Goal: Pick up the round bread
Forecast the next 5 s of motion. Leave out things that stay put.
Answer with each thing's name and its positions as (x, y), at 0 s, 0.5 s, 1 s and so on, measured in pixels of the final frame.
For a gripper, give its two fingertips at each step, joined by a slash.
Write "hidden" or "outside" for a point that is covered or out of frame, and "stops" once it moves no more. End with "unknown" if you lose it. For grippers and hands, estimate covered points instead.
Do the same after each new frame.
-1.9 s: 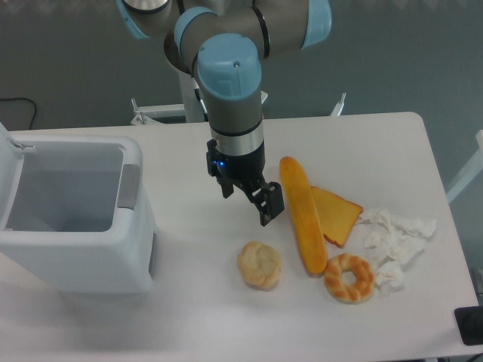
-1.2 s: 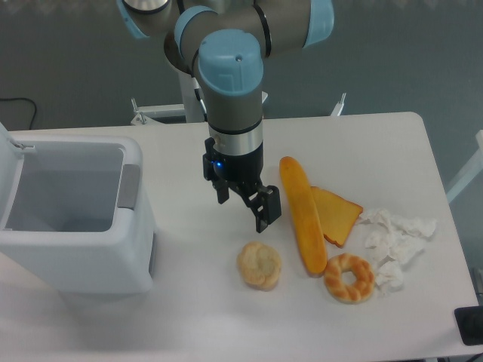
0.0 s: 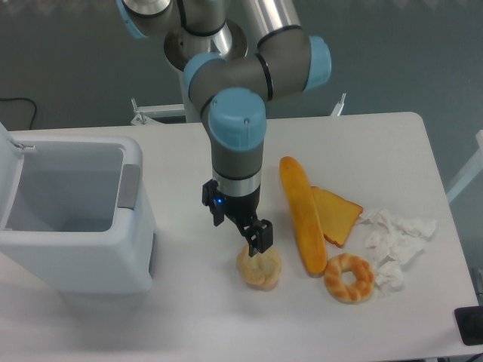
gripper: (253, 253)/(220, 224) (253, 256)/(222, 228) (264, 254)/(234, 227) (269, 250)/(237, 225) (277, 251)/(236, 237) (290, 248)/(248, 252) (291, 246)/(250, 255) (286, 246)/(246, 259) (281, 258)/(241, 268) (284, 259)/(245, 269) (291, 262)/(252, 274)

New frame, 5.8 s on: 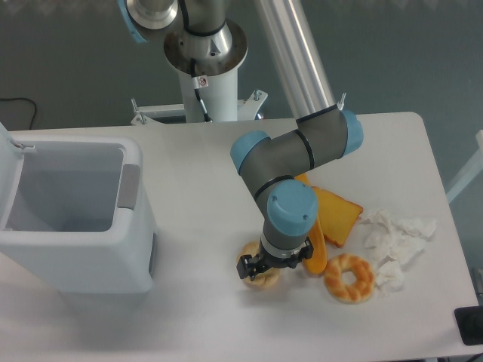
round pale bread roll: (260, 265) (260, 265) (260, 265) (258, 264) (257, 264) (254, 264) (256, 255) (250, 236) (240, 219) (231, 212) (221, 205)
gripper: (291, 266)/(252, 277) (290, 266)/(252, 278) (289, 267)/(251, 278) (284, 270)/(252, 279) (267, 277)/(261, 278) (263, 277)/(263, 277) (261, 262)/(261, 262) (264, 242)/(264, 242) (229, 220)/(229, 220) (206, 218)/(206, 218) (210, 208)/(210, 208)

